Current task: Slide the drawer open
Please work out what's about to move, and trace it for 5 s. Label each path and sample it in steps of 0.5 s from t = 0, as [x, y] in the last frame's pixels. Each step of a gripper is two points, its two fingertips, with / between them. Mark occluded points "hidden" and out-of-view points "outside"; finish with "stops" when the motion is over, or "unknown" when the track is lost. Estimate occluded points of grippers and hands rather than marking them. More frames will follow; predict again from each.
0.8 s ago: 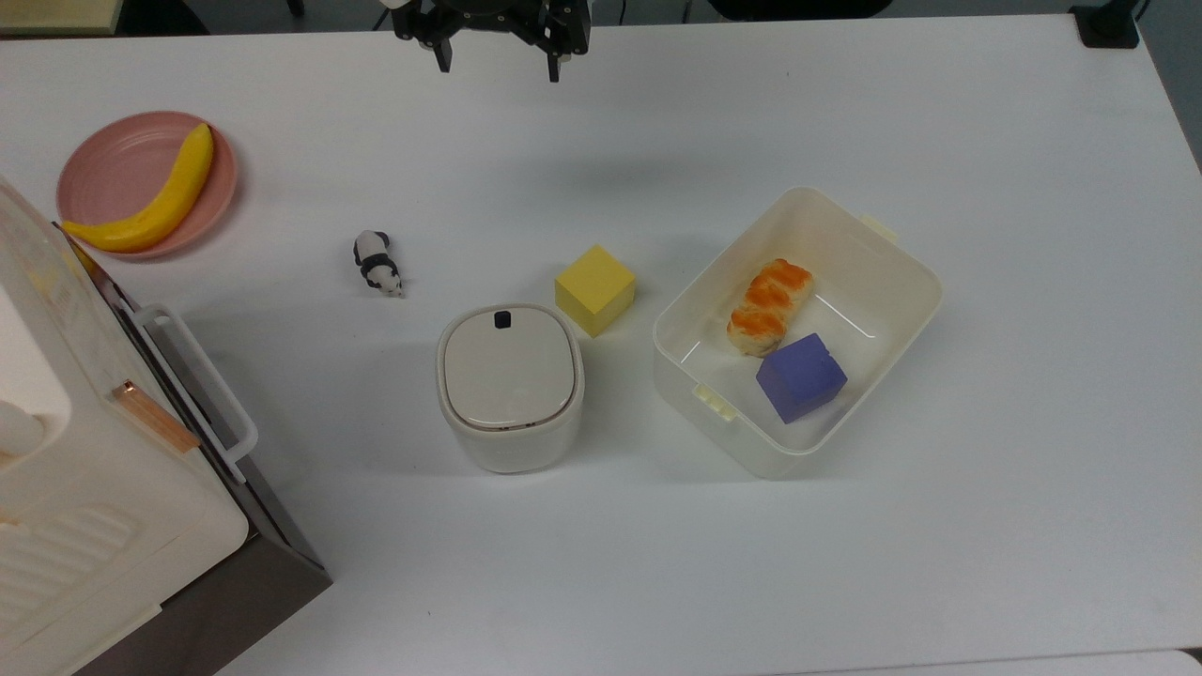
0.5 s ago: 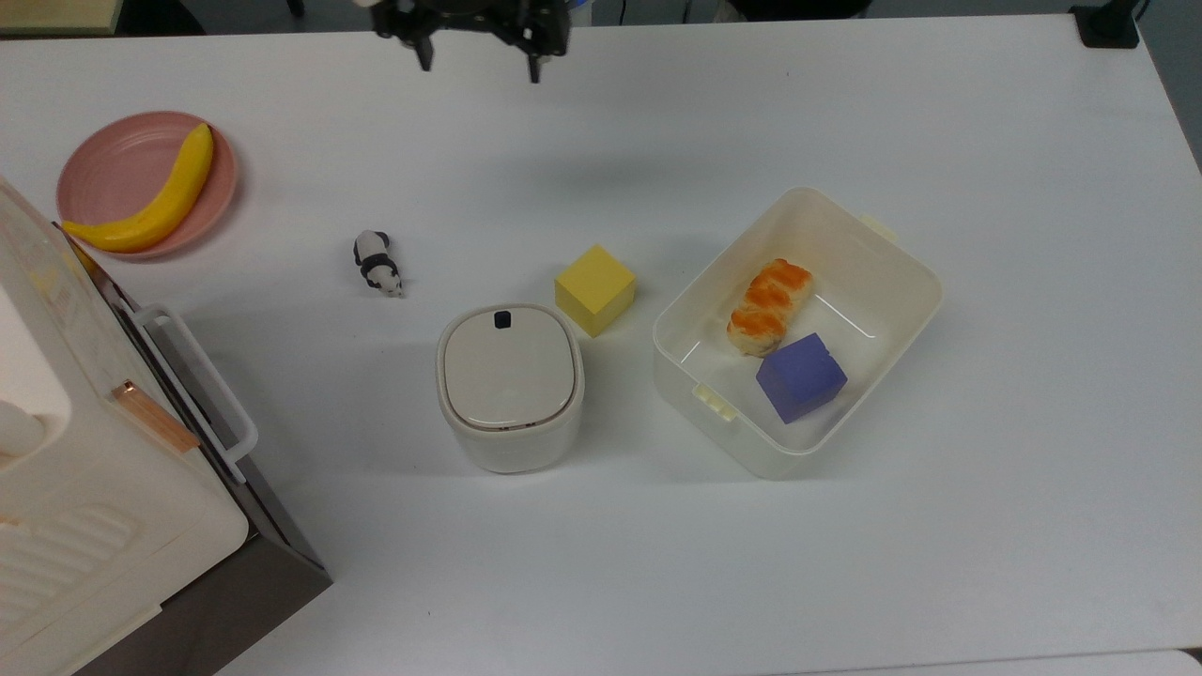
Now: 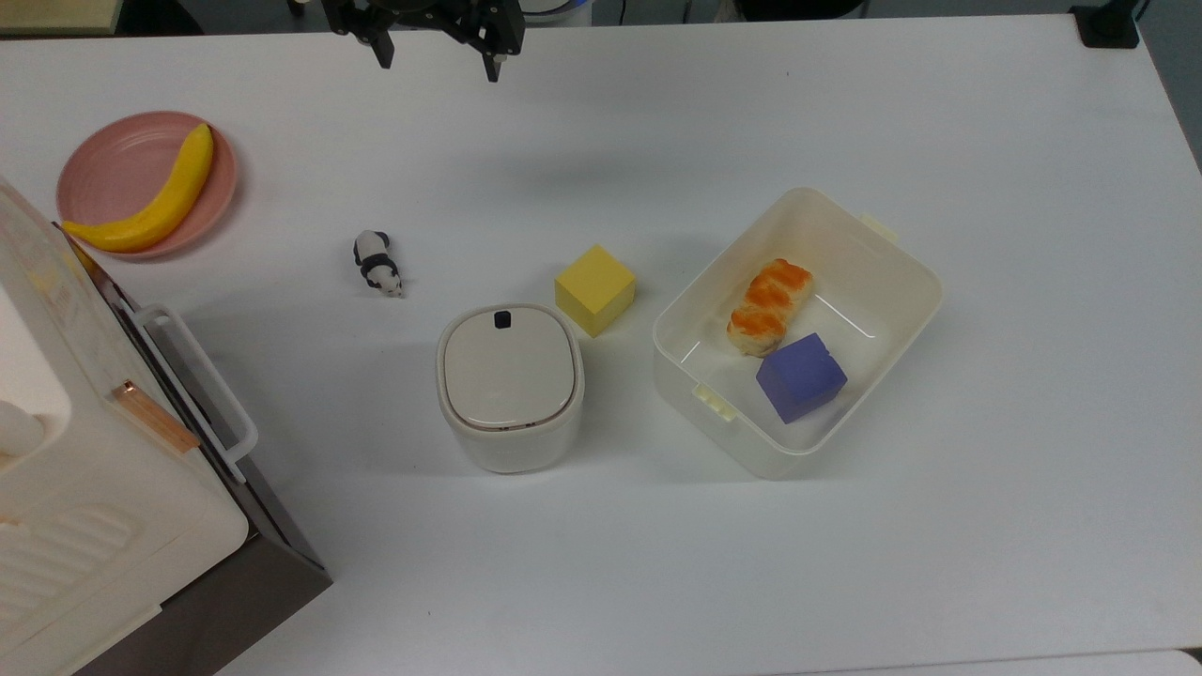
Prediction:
wooden drawer with white handle: [90, 426] [90, 426] [90, 426] [90, 426] [90, 426] [90, 426] [90, 426] [90, 426] [90, 426] [95, 424] [131, 409]
gripper: [392, 62]/[489, 74] [396, 75]/[444, 74] [408, 82]/[429, 81] [408, 90]/[429, 90] [409, 118]/[431, 118] [375, 174]/[398, 173] [175, 217]/[211, 216] [162, 298]/[196, 296] [166, 321]/[199, 319] [173, 348]/[204, 345] [225, 341]/[254, 336]

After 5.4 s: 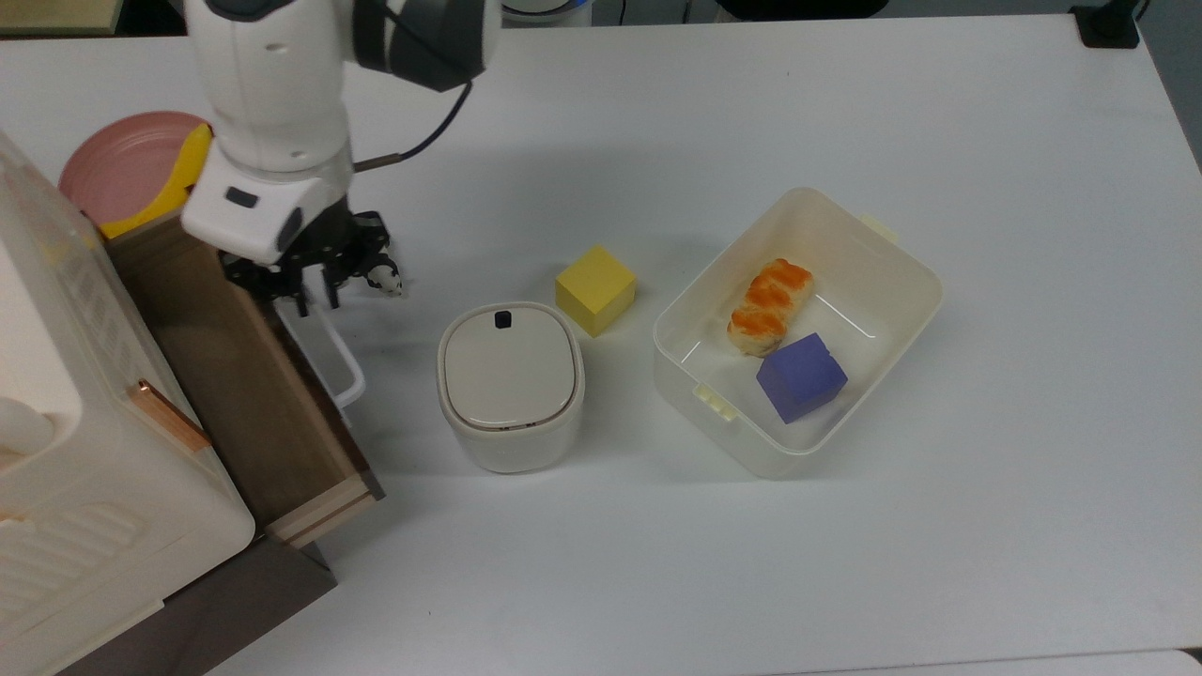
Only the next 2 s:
wooden drawer with white handle: [205, 379] [259, 359] stops
gripper: [302, 312]/[328, 304] [365, 293]/[392, 284] [311, 229]/[411, 216] [386, 110]/[489, 113] [387, 95]/[489, 102]

